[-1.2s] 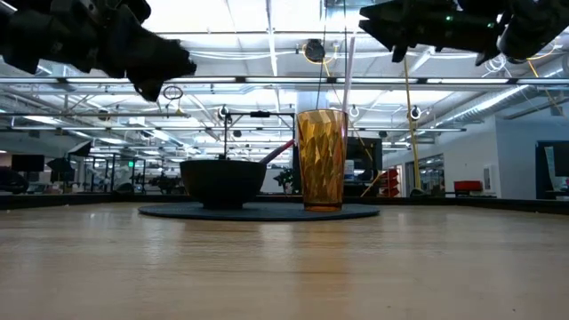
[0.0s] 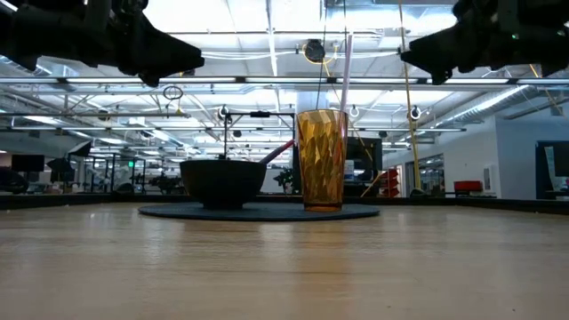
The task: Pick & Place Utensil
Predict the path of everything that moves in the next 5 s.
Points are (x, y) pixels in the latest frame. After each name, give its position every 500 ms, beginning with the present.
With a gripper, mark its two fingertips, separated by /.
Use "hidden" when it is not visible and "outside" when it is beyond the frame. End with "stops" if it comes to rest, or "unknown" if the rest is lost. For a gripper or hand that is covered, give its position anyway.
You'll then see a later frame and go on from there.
robot's left gripper: (203, 58)/(201, 51) (206, 66)/(205, 60) (207, 68)/(206, 61) (200, 65)/(199, 59) (173, 50)/(171, 44) (158, 60)/(153, 54) (152, 67)/(146, 60) (140, 77)/(133, 71) (132, 73)/(122, 67) (128, 70)/(117, 63) (127, 69)/(115, 62)
robot's right gripper: (405, 45)/(398, 56) (427, 64)/(418, 75) (433, 65)/(423, 76) (434, 83)/(427, 91) (441, 81)/(433, 90) (439, 78)/(431, 87) (440, 79)/(432, 88) (440, 79)/(432, 88) (444, 77)/(434, 85) stops

